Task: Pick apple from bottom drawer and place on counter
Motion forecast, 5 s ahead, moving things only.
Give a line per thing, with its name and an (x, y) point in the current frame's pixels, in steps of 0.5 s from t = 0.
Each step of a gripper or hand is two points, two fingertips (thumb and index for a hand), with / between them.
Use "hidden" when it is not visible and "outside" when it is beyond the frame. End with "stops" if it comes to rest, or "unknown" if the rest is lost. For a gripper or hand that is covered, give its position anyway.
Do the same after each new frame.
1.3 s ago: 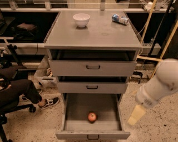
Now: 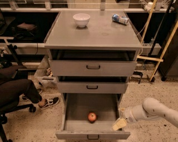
robot gripper: (113, 129)/(119, 109) (109, 126)/(116, 106) (105, 123)/(113, 103) (97, 112)/(111, 97) (96, 108)/(111, 95) (94, 106)/(110, 94) (90, 104)/(108, 94) (90, 102)/(108, 93) (91, 103)/(110, 94) (95, 107)/(111, 98) (96, 109)/(111, 99)

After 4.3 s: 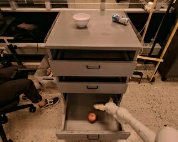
robot gripper: (94, 106)/(111, 98) (96, 109)/(111, 99) (97, 109)/(112, 99) (99, 110)/(112, 100) (101, 112)/(113, 102) (99, 115)/(110, 104) (97, 118)/(107, 107) (97, 118)/(107, 107) (96, 122)/(105, 109) (95, 125)/(103, 111) (95, 127)/(102, 111)

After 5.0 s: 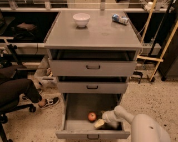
red apple: (92, 117) (92, 117) (92, 117) (92, 117) (92, 117) (92, 117) (92, 117) (91, 118) (92, 118) (97, 110) (98, 106)
robot gripper: (95, 127)/(102, 111) (94, 128)/(100, 111) (92, 130)/(98, 112) (90, 125)/(95, 109) (89, 123)/(95, 108) (90, 123)/(96, 109) (89, 123)/(95, 111) (89, 121)/(92, 113) (90, 120)/(93, 113) (95, 112)/(98, 105) (95, 108)/(99, 101)

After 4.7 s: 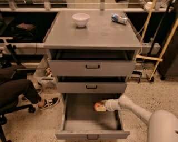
red apple: (99, 107) (97, 105) (95, 103) (96, 103) (95, 102) (99, 81) (103, 61) (106, 48) (104, 45) (99, 43) (96, 45)
robot gripper: (97, 110)/(100, 102) (95, 108)/(98, 100) (93, 106)/(97, 98) (93, 106)/(97, 98) (93, 104)/(97, 96) (95, 83)/(99, 76) (97, 63)/(102, 57) (99, 49)/(104, 44) (98, 45)/(103, 42) (93, 41)/(100, 40) (91, 42)/(97, 42)
human hand: outside outside outside outside outside outside outside outside outside (6, 46)/(18, 50) (4, 41)/(12, 37)

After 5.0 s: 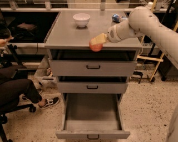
red apple: (96, 45) (95, 26) (96, 10) (99, 5) (105, 19) (105, 30) (106, 33) stops
robot gripper: (91, 42)/(97, 42) (90, 22)/(97, 23) (91, 8)/(98, 9) (94, 4)/(102, 4) (99, 14)/(107, 17) (101, 25)/(109, 29) (101, 29)/(110, 33) (101, 28)/(111, 33) (101, 29)/(114, 34) (100, 28)/(120, 34) (106, 20)/(130, 28)
human hand: (4, 41)/(12, 37) (4, 25)/(7, 27) (8, 39)/(14, 44) (14, 63)/(24, 69) (16, 79)/(22, 86) (10, 78)/(22, 85) (4, 75)/(14, 80) (0, 72)/(5, 75) (0, 70)/(4, 73) outside outside

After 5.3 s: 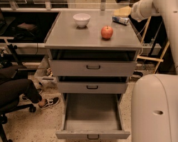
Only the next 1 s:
robot gripper: (112, 13)/(139, 21) (124, 1)/(150, 8) outside

